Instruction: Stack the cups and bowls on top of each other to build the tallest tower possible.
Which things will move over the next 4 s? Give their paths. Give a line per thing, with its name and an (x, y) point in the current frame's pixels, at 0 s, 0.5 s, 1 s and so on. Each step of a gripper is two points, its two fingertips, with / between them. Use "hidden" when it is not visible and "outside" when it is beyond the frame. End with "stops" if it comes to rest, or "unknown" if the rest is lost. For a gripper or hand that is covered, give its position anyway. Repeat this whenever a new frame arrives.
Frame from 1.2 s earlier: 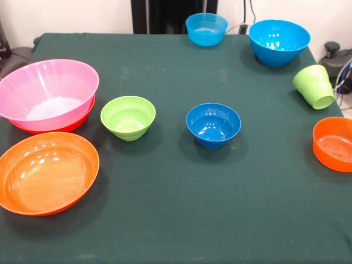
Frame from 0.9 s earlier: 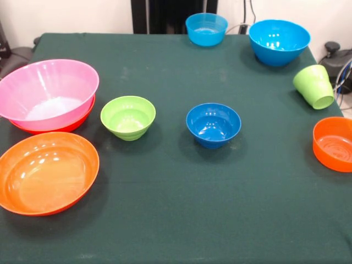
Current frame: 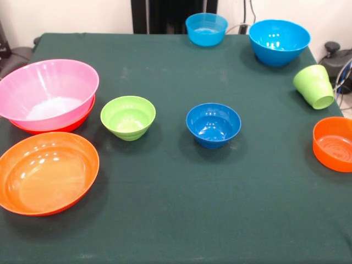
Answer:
robot gripper: outside outside outside outside outside (259, 30)/(293, 34) (256, 52)/(290, 58) (249, 79)/(286, 87) (245, 89)/(285, 97)

